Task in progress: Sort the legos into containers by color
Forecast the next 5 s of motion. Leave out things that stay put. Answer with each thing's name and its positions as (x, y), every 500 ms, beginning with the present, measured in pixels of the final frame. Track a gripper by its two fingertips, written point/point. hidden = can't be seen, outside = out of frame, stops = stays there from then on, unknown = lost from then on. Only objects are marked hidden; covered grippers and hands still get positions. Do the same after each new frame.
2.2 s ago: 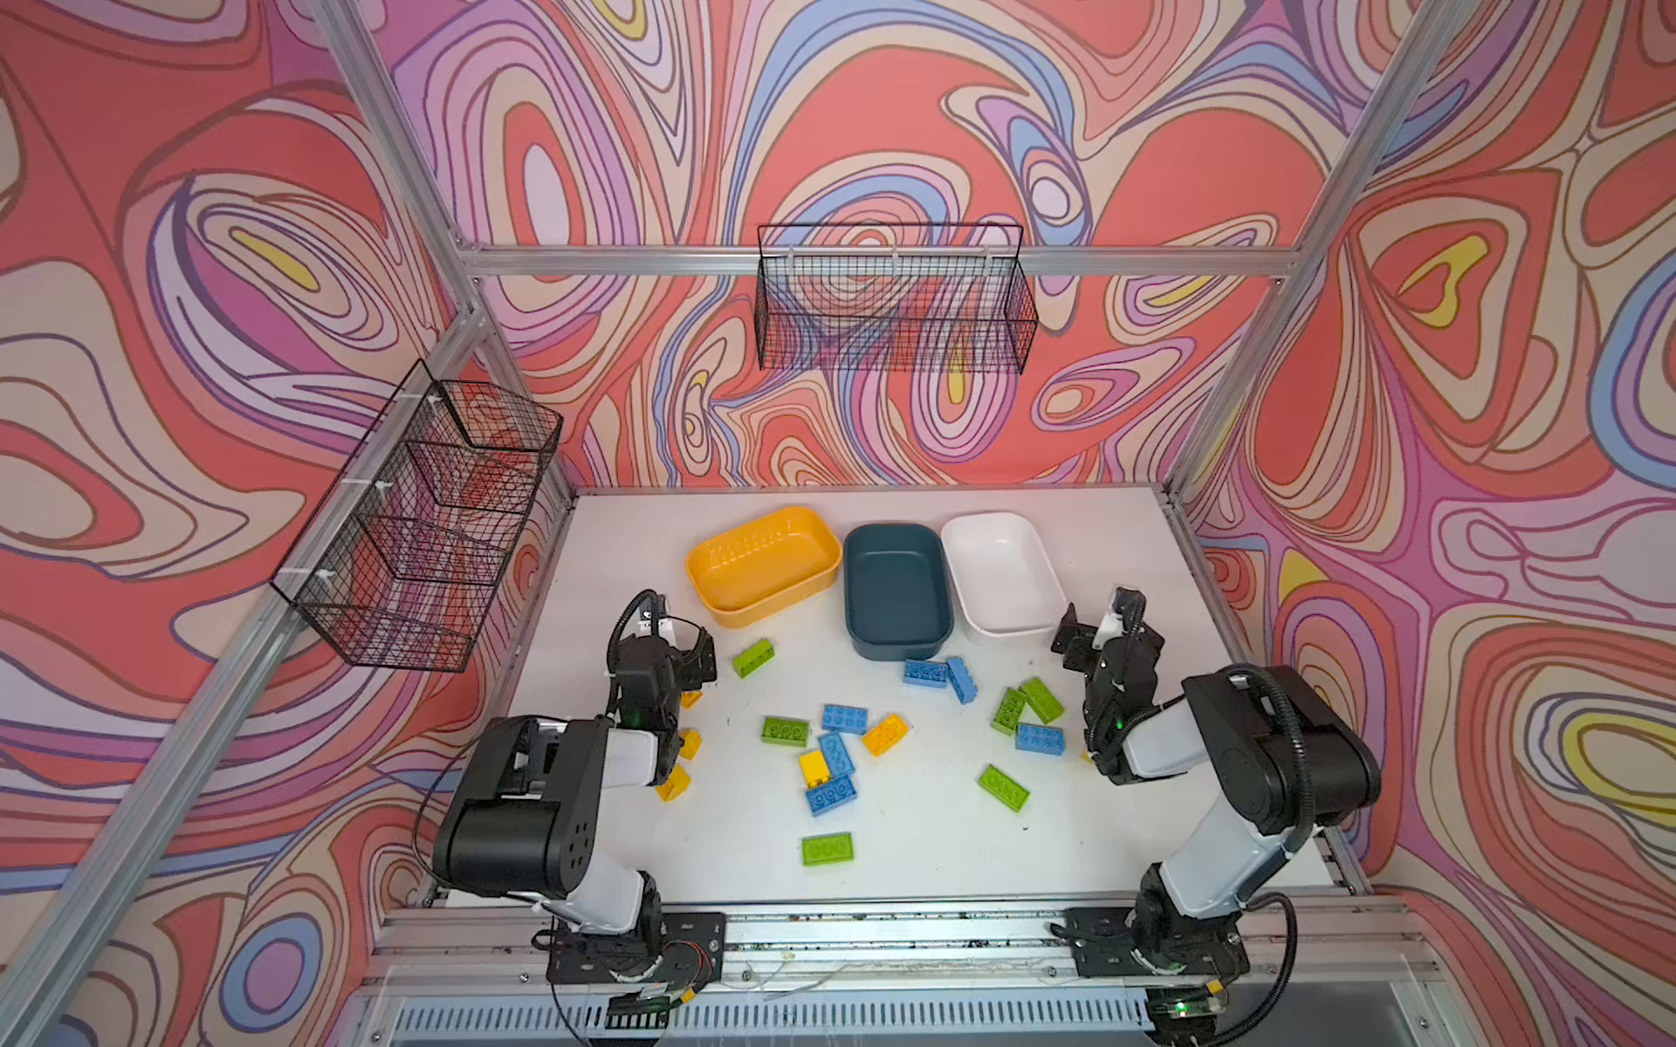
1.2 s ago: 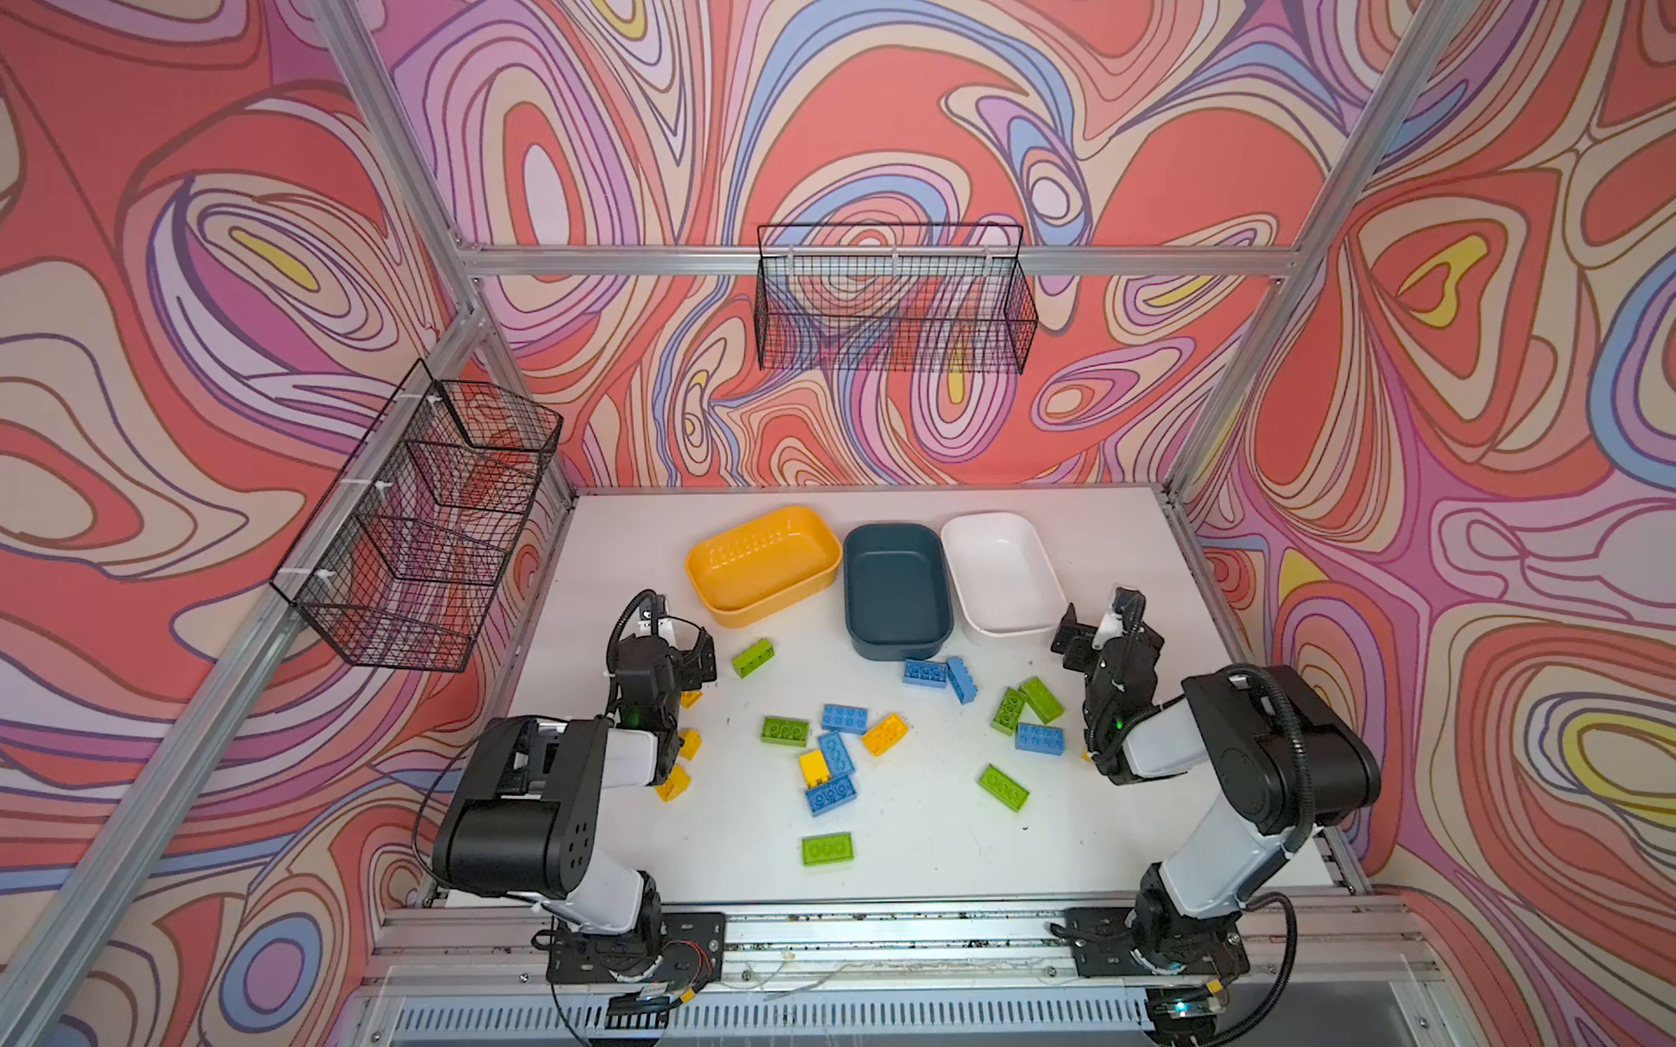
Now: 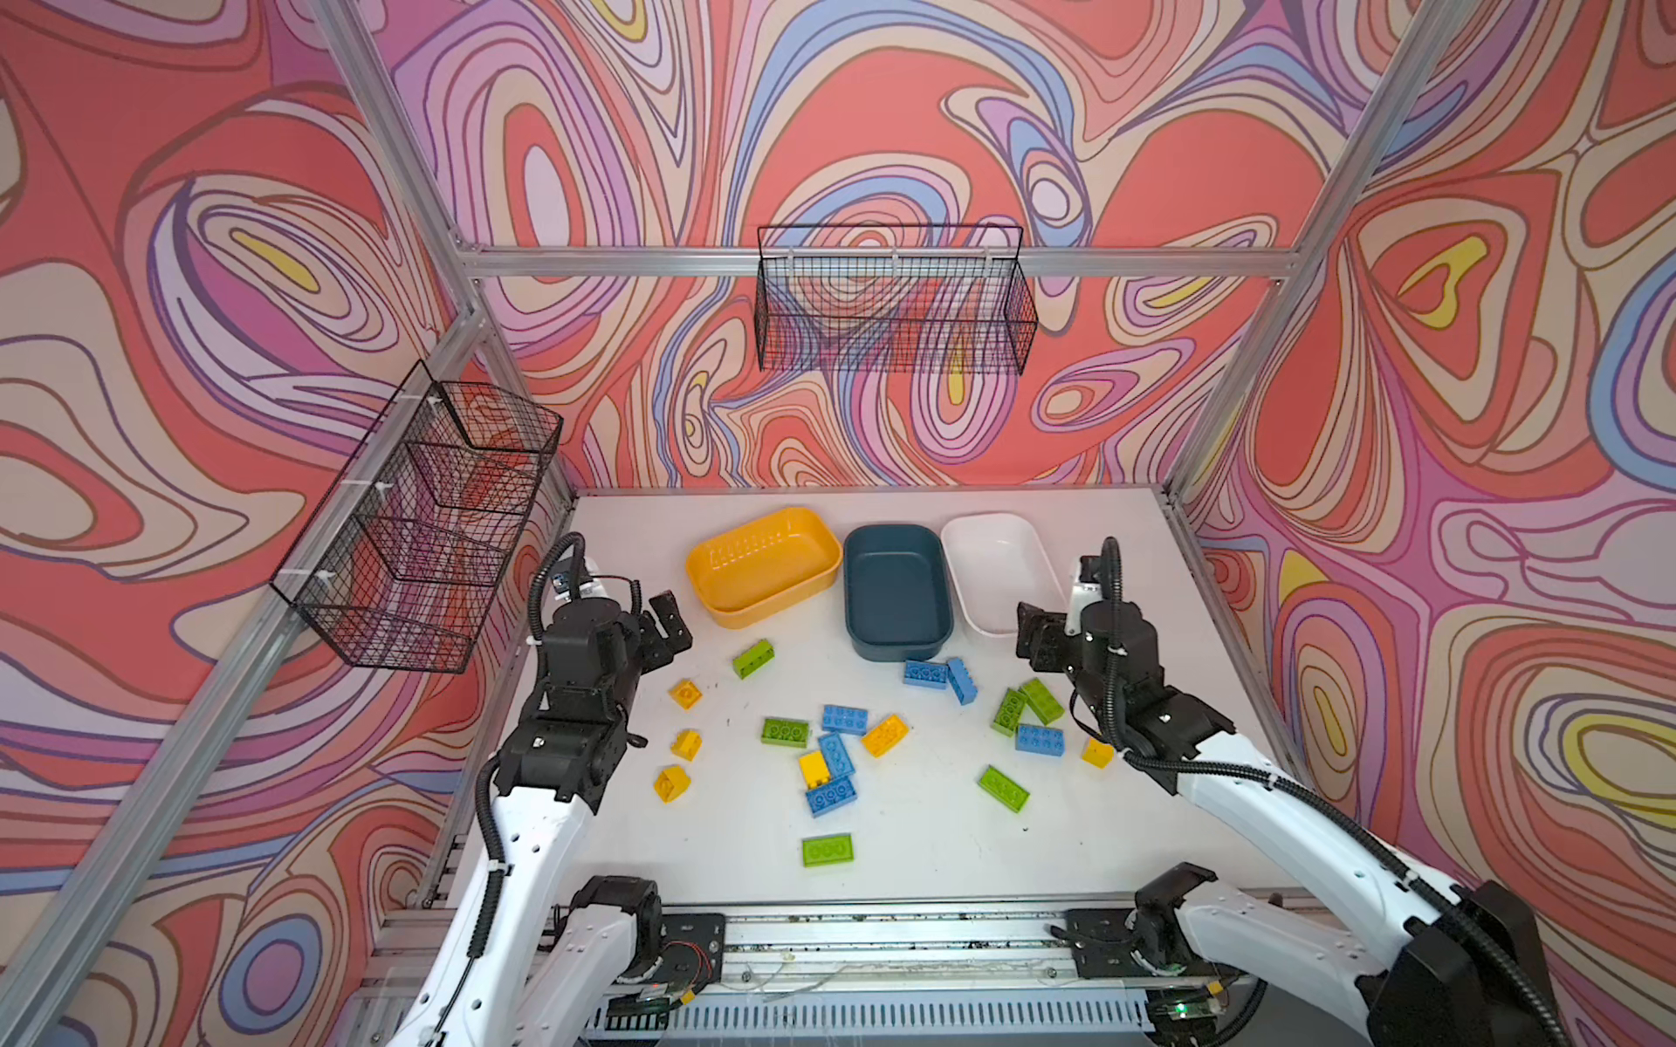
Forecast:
blue lego brick: (961, 678) (961, 678) hidden hidden (961, 678) (961, 678) (885, 614) (800, 550) (779, 557) (783, 573) (783, 573)
robot's left gripper: (599, 624)/(669, 596) (649, 651)/(711, 625) (661, 650)/(720, 627) (664, 651)/(722, 628) (665, 651)/(724, 629) (665, 651)/(724, 629) (663, 651)/(722, 628) (669, 652)/(734, 638) (670, 652)/(736, 639) (690, 660)/(756, 649) (752, 705)/(814, 705)
robot's right gripper: (1019, 606)/(1073, 608) (951, 693)/(991, 684) (940, 685)/(964, 680) (946, 679)/(972, 674) (955, 684)/(980, 680) (960, 695)/(972, 693) (919, 668)/(931, 664) (799, 568)/(809, 566) (767, 550)/(777, 548) (767, 544)/(797, 538) (882, 514)/(914, 514)

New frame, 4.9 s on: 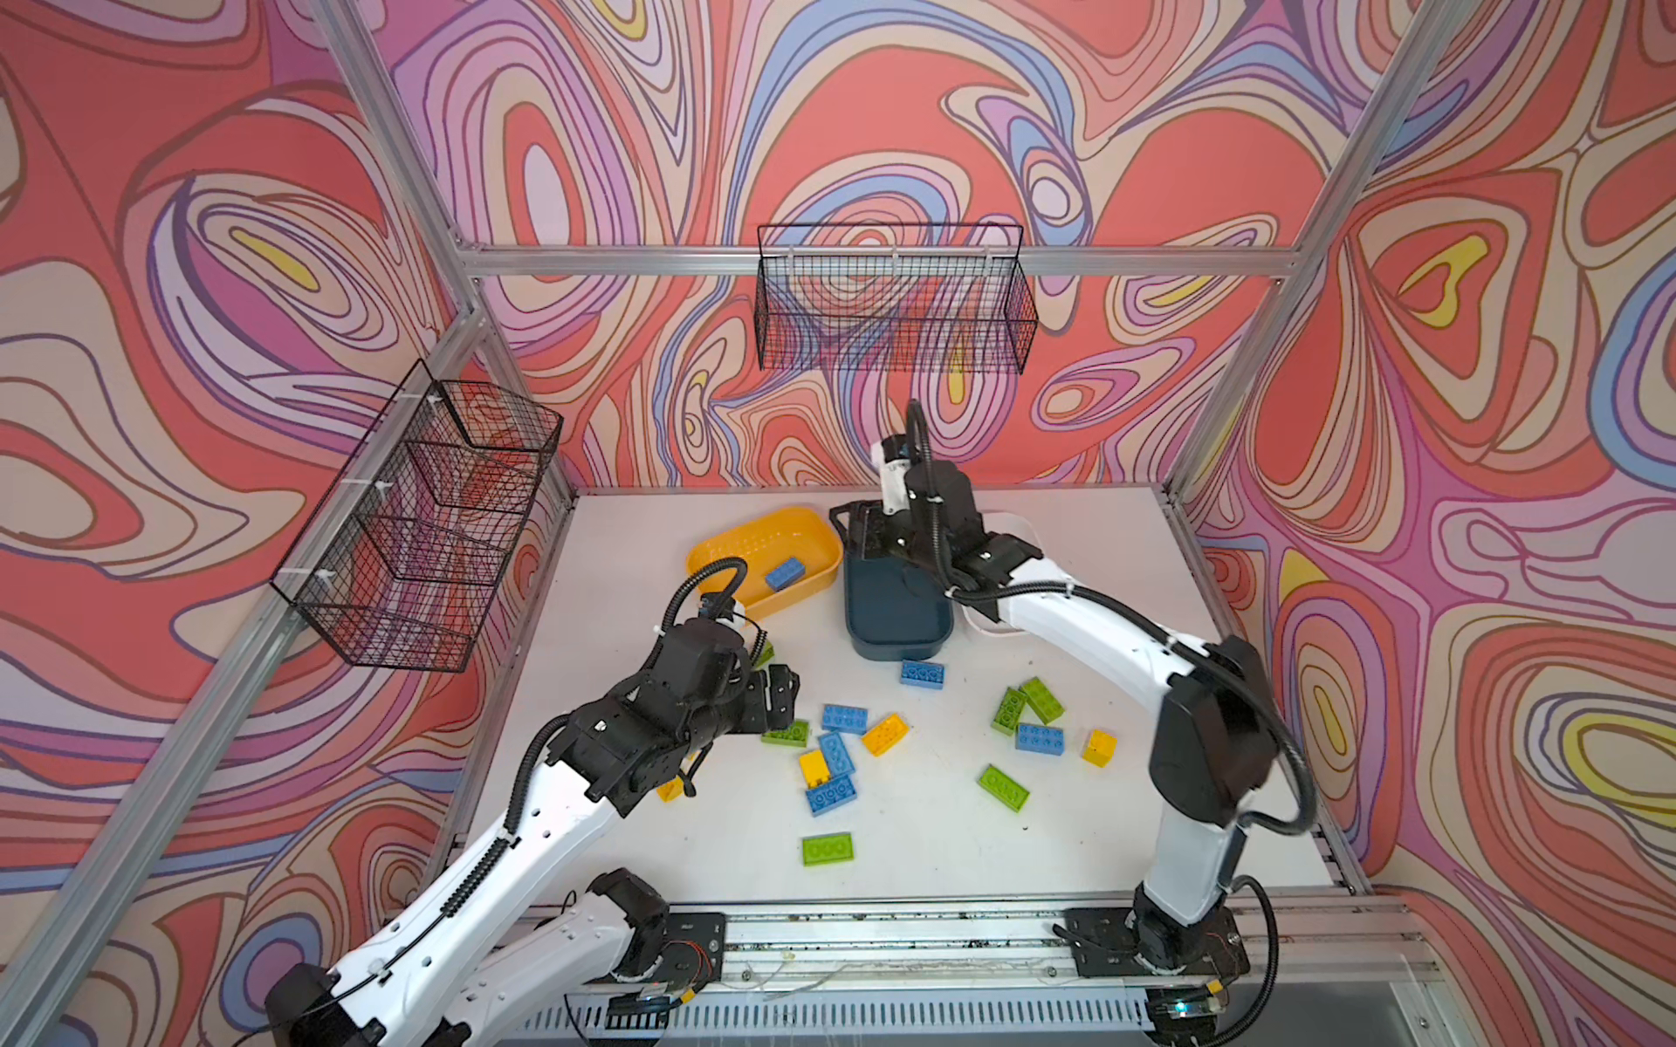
blue lego brick: (830, 796) (830, 796) hidden hidden hidden hidden hidden hidden (759, 573) (745, 586) (733, 595)
robot's left gripper: (731, 684)/(795, 682) (787, 762)/(857, 770) (795, 795)/(864, 799) (812, 794)/(873, 797) (835, 785)/(878, 788) (833, 770)/(873, 775) (770, 635)/(811, 633) (737, 538)/(772, 534) (741, 532)/(775, 527) (721, 532)/(779, 521) (681, 590)/(743, 575)
robot's right gripper: (833, 513)/(865, 510) (960, 586)/(1002, 591) (985, 617)/(1029, 626) (987, 617)/(1031, 627) (988, 618)/(1031, 627) (989, 619)/(1032, 628) (984, 622)/(1025, 630) (973, 631)/(1013, 637) (973, 629)/(1013, 635) (952, 639)/(994, 639) (869, 663)/(901, 647)

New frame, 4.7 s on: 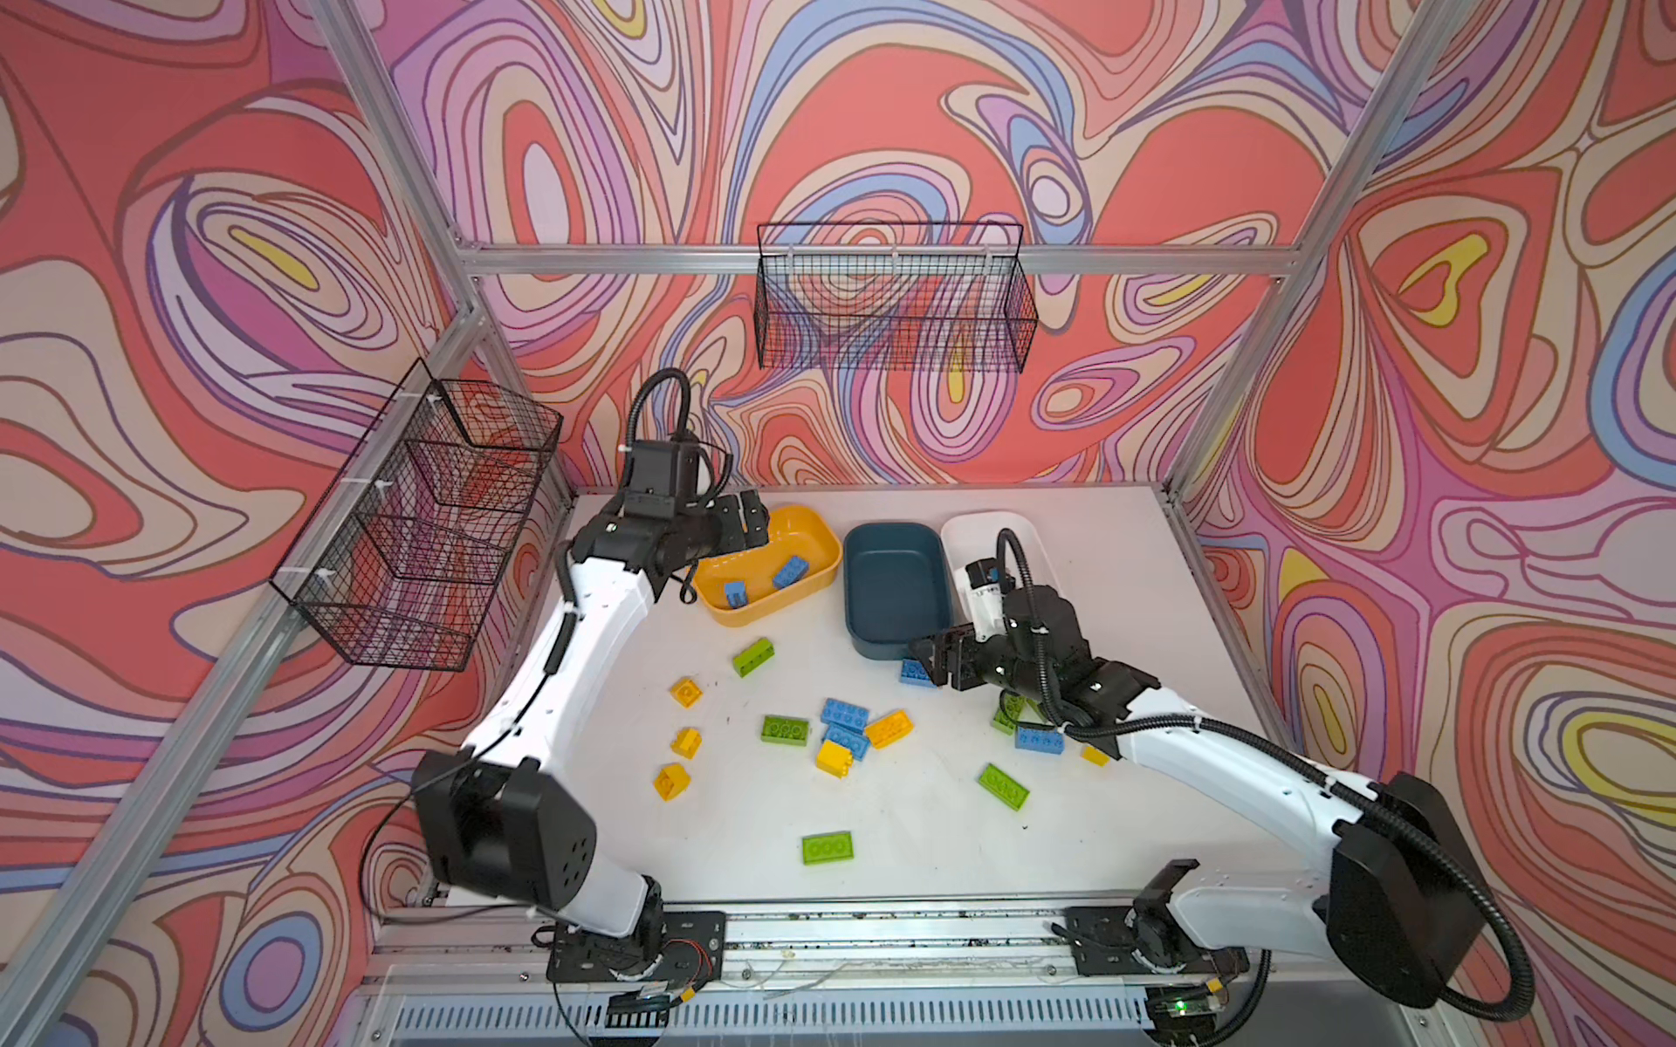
blue lego brick: (846, 741) (846, 741) (846, 741) (846, 741) (844, 739) (832, 729) (815, 703) (782, 612) (766, 563) (764, 553) (772, 566)
blue lego brick: (843, 715) (843, 715) (843, 715) hidden hidden hidden hidden hidden (770, 526) stops
robot's left gripper: (704, 530)/(765, 517) (666, 618)/(730, 605) (633, 644)/(701, 635) stops
robot's right gripper: (909, 643)/(949, 634) (848, 684)/(879, 664) (826, 722)/(850, 700) (830, 723)/(856, 698) (832, 725)/(857, 702) (832, 717)/(846, 705) (813, 685)/(828, 675) (781, 595)/(795, 589) (761, 547)/(774, 542) stops

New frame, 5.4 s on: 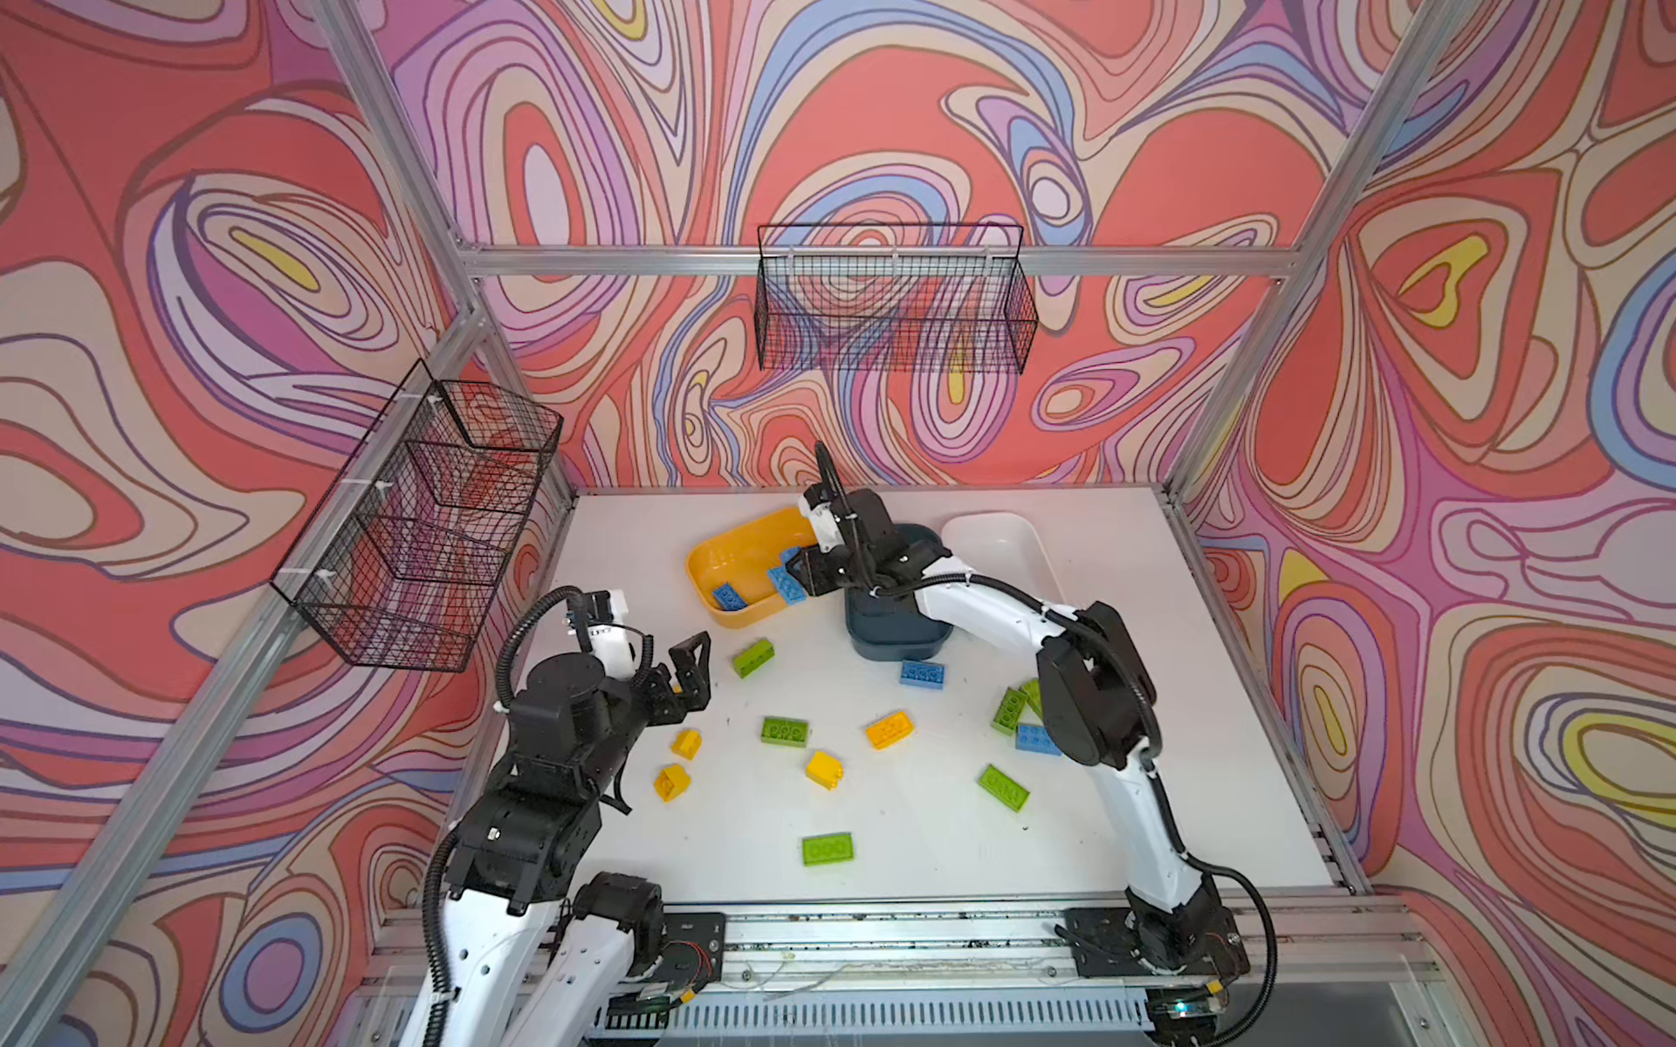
blue lego brick: (786, 584) (807, 681) (812, 709) (809, 715) (809, 715) (809, 715) (809, 715) (809, 715) (809, 715) hidden hidden
blue lego brick: hidden (817, 654) hidden hidden hidden hidden hidden (768, 588) stops
robot's left gripper: (636, 647)/(705, 638) (638, 647)/(706, 638) (639, 647)/(707, 638) (640, 647)/(708, 638) (641, 647)/(709, 638) (641, 647)/(709, 638) (641, 647)/(709, 639) (657, 648)/(723, 640) (748, 670)/(806, 675) (781, 693)/(838, 708) (789, 708)/(842, 724)
robot's right gripper: (787, 566)/(801, 562) (809, 660)/(823, 653) (811, 675)/(832, 666) (810, 679)/(835, 668) (817, 681)/(832, 675) (770, 615)/(785, 608) (771, 555)/(785, 551) (764, 552)/(796, 545) (896, 546)/(929, 546) (978, 619)/(1010, 624) (994, 630)/(1022, 637)

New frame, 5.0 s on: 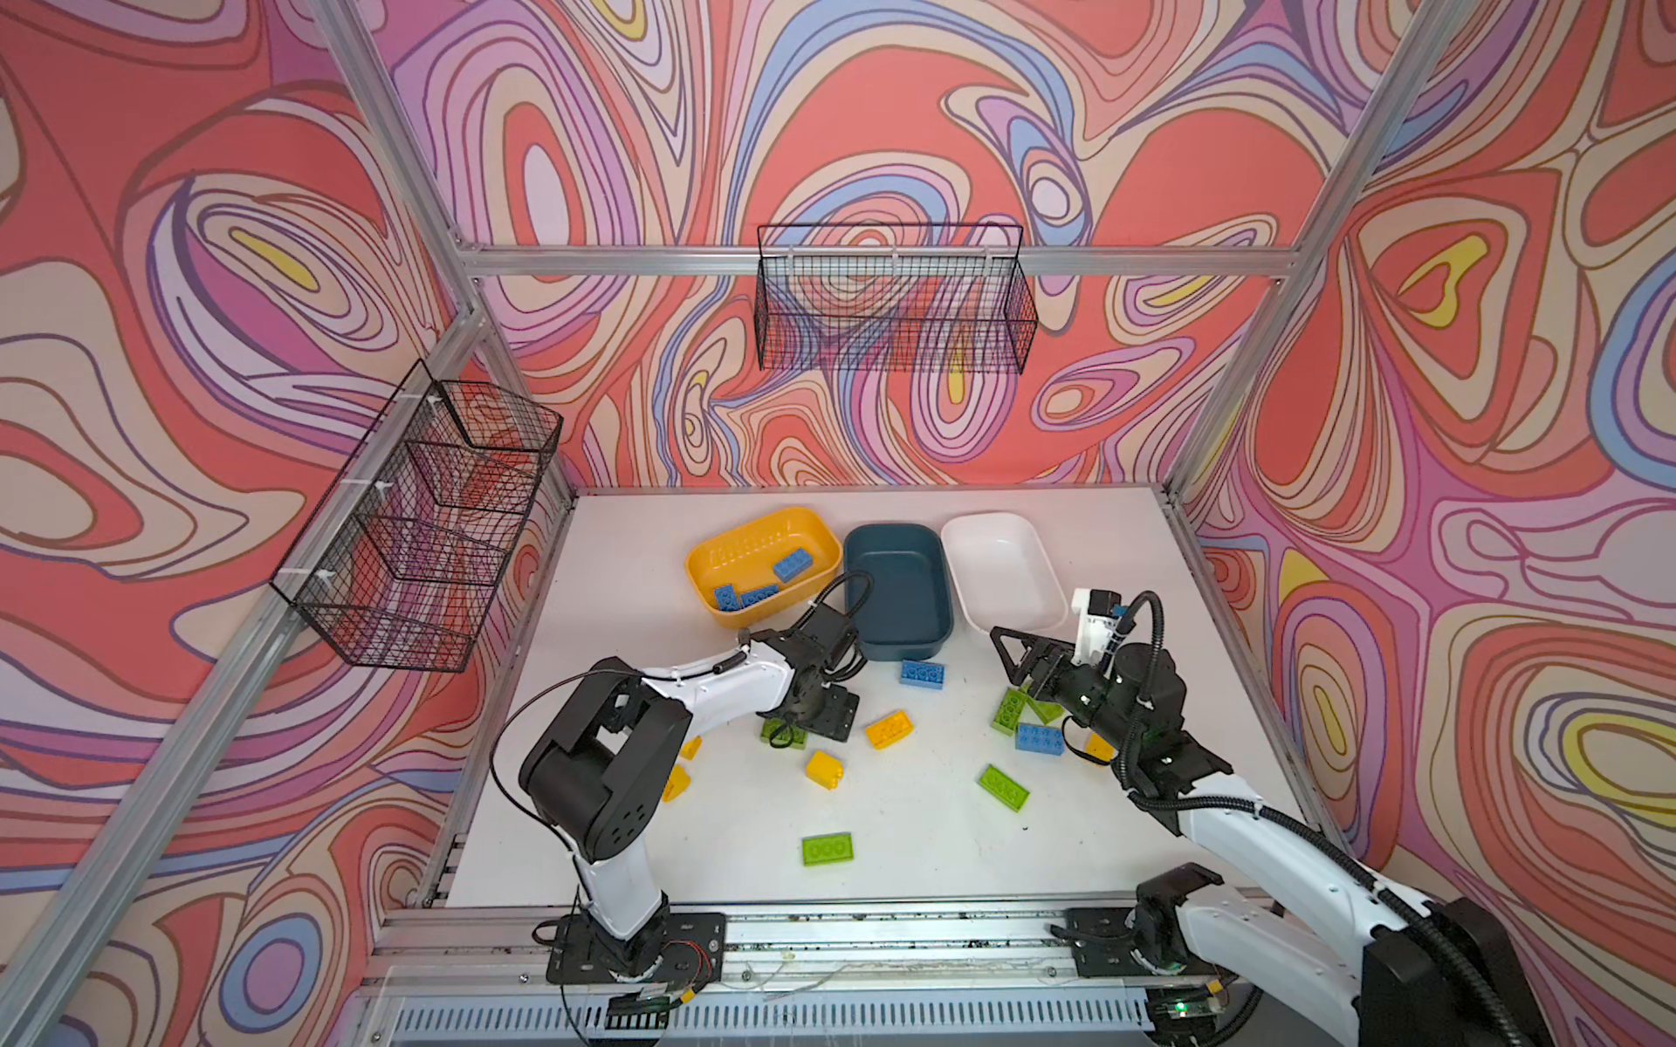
robot's left gripper: (789, 708)/(842, 724) (799, 700)/(841, 714) (801, 712)/(845, 725) (801, 715)/(837, 726) (808, 632)/(846, 639) (739, 546)/(776, 545) (741, 525)/(775, 522) (748, 544)/(780, 540) (736, 548)/(786, 540) (713, 569)/(770, 558) (694, 652)/(751, 644)
robot's right gripper: (994, 630)/(1022, 637) (993, 631)/(1021, 637) (993, 631)/(1020, 637) (993, 633)/(1019, 639) (992, 636)/(1019, 641) (992, 641)/(1019, 646) (989, 641)/(1016, 646) (988, 644)/(1015, 650) (958, 641)/(997, 640) (928, 657)/(983, 662) (905, 662)/(963, 673)

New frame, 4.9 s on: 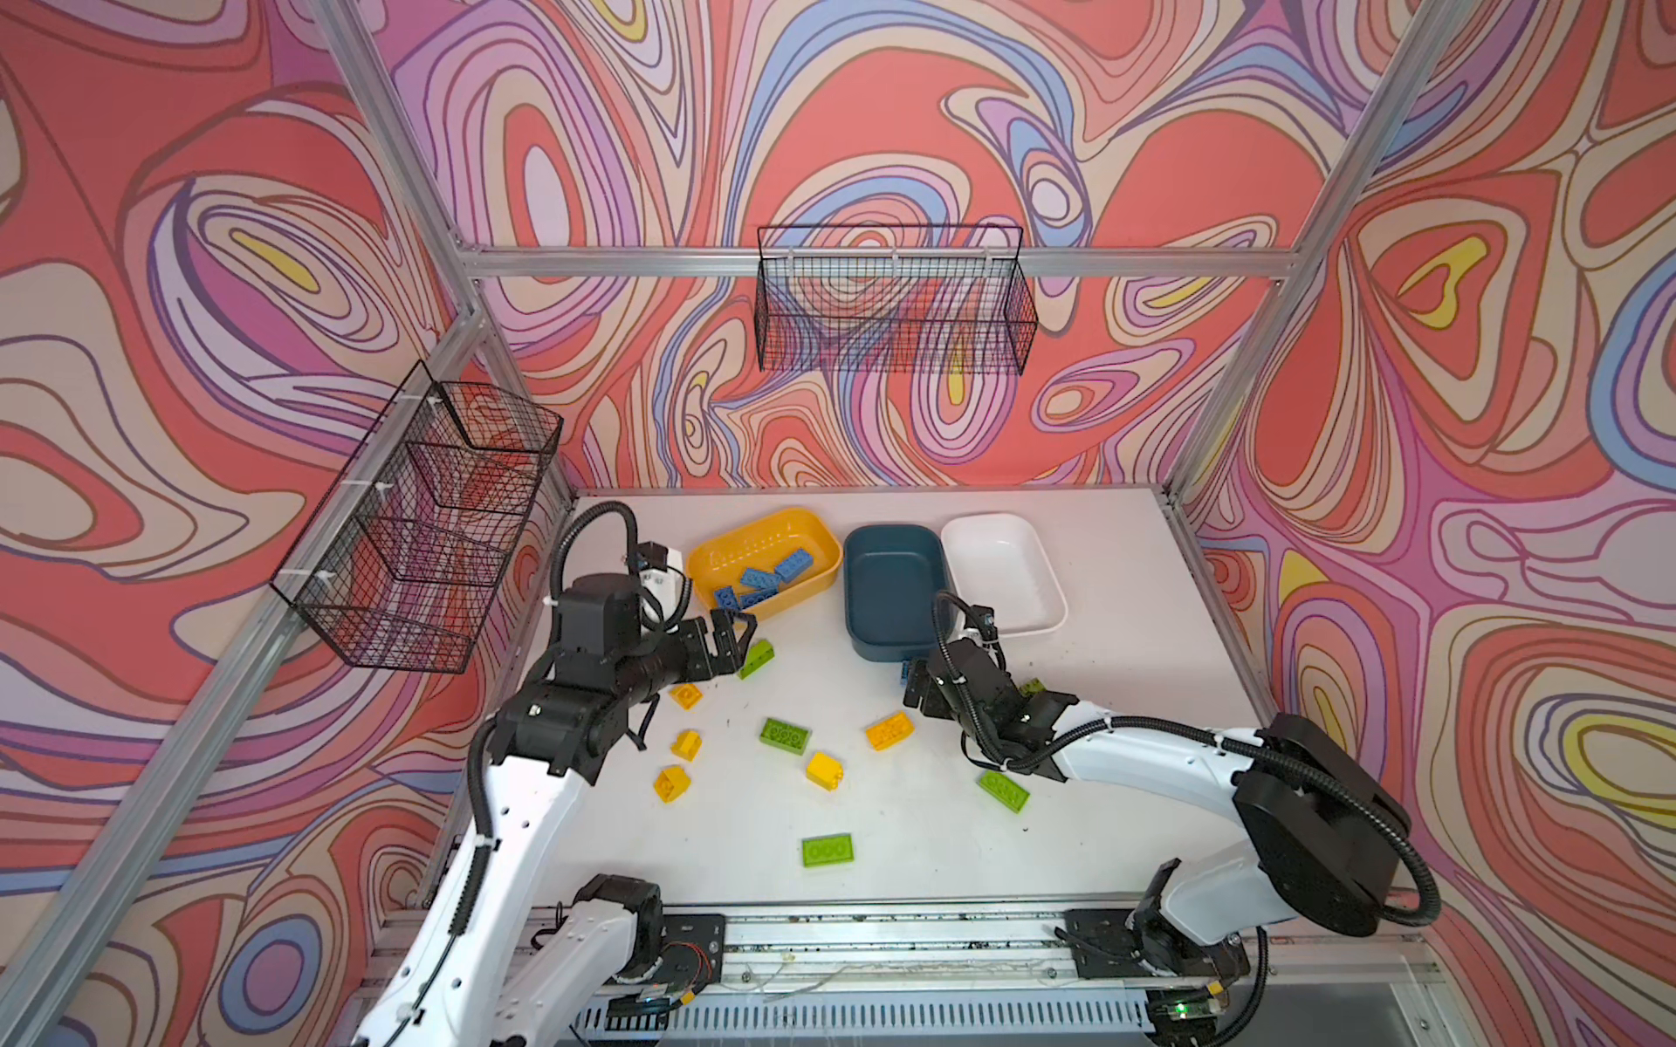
blue lego brick: (922, 673) hidden hidden hidden hidden hidden (831, 621) (796, 565) (791, 555) (795, 563) (812, 568)
robot's left gripper: (694, 629)/(752, 621) (695, 656)/(751, 649) (699, 656)/(756, 652) (699, 657)/(755, 653) (694, 656)/(751, 652) (689, 655)/(746, 651) (656, 651)/(718, 647) (655, 651)/(718, 647) (663, 652)/(724, 649) (666, 652)/(727, 650) (700, 645)/(758, 650)
robot's right gripper: (910, 666)/(968, 675) (895, 667)/(952, 677) (895, 665)/(946, 675) (902, 664)/(943, 672) (910, 667)/(949, 674) (883, 664)/(919, 665) (799, 614)/(832, 605) (774, 553)/(804, 546) (770, 551)/(800, 545) (771, 543)/(810, 535) (823, 512)/(867, 505)

